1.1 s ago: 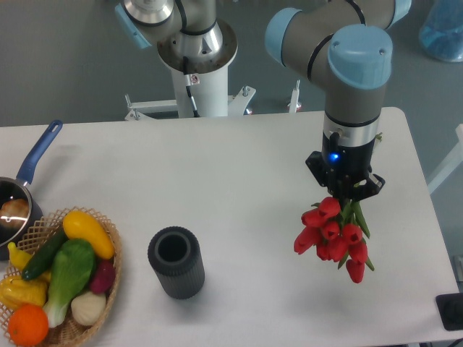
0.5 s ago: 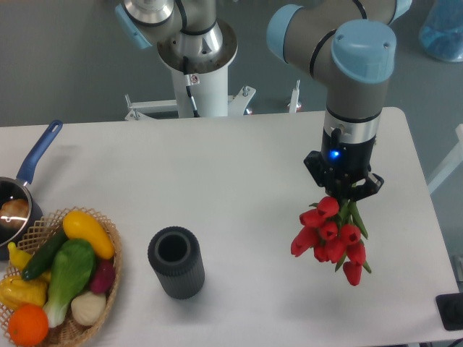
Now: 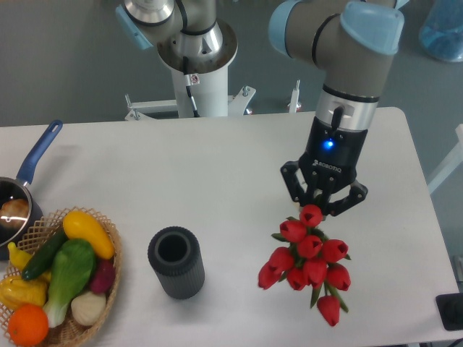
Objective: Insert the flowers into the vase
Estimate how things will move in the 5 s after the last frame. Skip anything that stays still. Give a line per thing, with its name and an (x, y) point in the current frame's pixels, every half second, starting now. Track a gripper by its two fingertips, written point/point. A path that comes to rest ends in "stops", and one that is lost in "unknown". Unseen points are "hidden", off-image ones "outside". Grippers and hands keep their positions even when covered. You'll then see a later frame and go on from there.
red tulip bouquet: (307, 256) (280, 251) (254, 243) (211, 228) (165, 211) (155, 208) (160, 214) (162, 224) (160, 231) (157, 235) (155, 239)
gripper: (309, 228)/(309, 228) (276, 229)/(276, 229) (261, 222)/(261, 222) (221, 211)/(221, 211) (169, 195)/(169, 195) (163, 196)/(163, 196) (171, 201)/(171, 201) (173, 214)/(173, 213) (169, 220)/(168, 218) (171, 224)/(167, 219) (174, 230)/(169, 224)

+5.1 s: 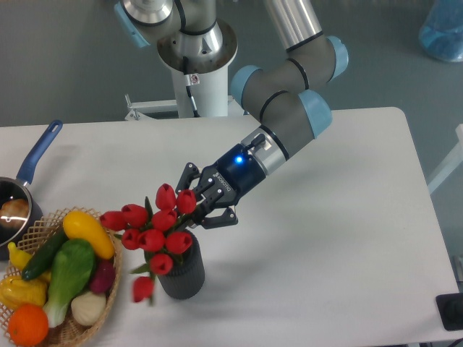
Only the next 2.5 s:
red tulip bouquet: (155, 239) (162, 246) stops
gripper: (176, 232)/(169, 223) (190, 241)/(164, 208) (216, 237)/(184, 201) (275, 212)/(234, 183) (357, 217)/(313, 199) (387, 210)/(347, 192)

